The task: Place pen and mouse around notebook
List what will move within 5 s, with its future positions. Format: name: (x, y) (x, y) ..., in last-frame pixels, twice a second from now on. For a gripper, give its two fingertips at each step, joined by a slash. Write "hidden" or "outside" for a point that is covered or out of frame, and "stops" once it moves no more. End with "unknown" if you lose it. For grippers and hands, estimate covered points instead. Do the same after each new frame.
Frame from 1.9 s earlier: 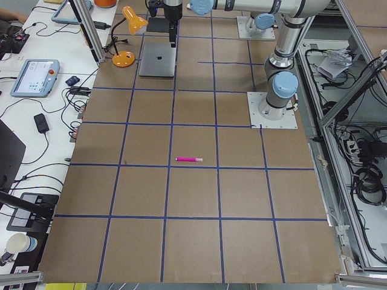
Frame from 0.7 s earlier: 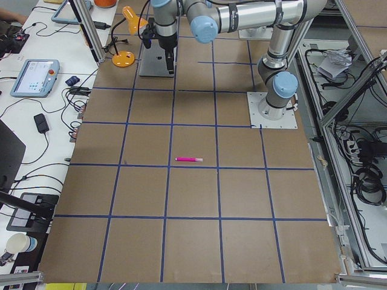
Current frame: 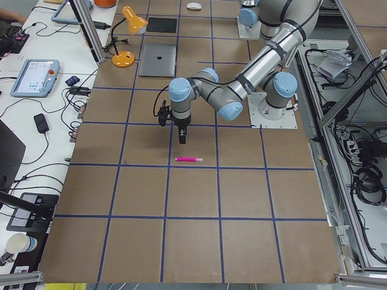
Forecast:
pink pen: (189, 159) (189, 159) (189, 159) (189, 159) (189, 160) (189, 160) (190, 137) (189, 108) (189, 79) (188, 64) (188, 61)
white computer mouse: (194, 7) (194, 7) (194, 7) (194, 6) (194, 5) hidden (167, 0) (165, 9) (163, 19) (161, 24) (161, 24)
robot's left gripper: (184, 143)/(184, 128) (187, 162)/(188, 147) (188, 169)/(188, 153) (188, 167)/(188, 155) (188, 165)/(189, 158) (188, 162)/(188, 159) (189, 140)/(189, 137) (190, 102)/(189, 99) (191, 72)/(189, 71) (191, 65)/(188, 64) (190, 63)/(187, 62)
robot's right gripper: outside (192, 4)/outside (193, 8)/(194, 2) (193, 9)/(194, 4) (193, 9)/(194, 5) (184, 0)/outside (167, 4)/outside (161, 19)/(163, 14) (161, 27)/(162, 23) (161, 27)/(162, 23) (161, 21)/(163, 15)

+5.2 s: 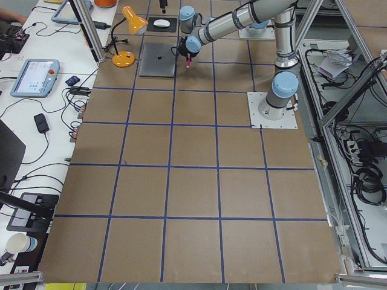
robot's left gripper: (191, 62)/(188, 61) (195, 60)/(192, 60) (198, 63)/(188, 62) (188, 62)/(176, 56) (186, 69)/(177, 59) (189, 72)/(185, 60) (186, 62)/(183, 50) (183, 50)/(182, 39) stops
robot's right gripper: (164, 14)/(166, 8) outside outside outside outside stops

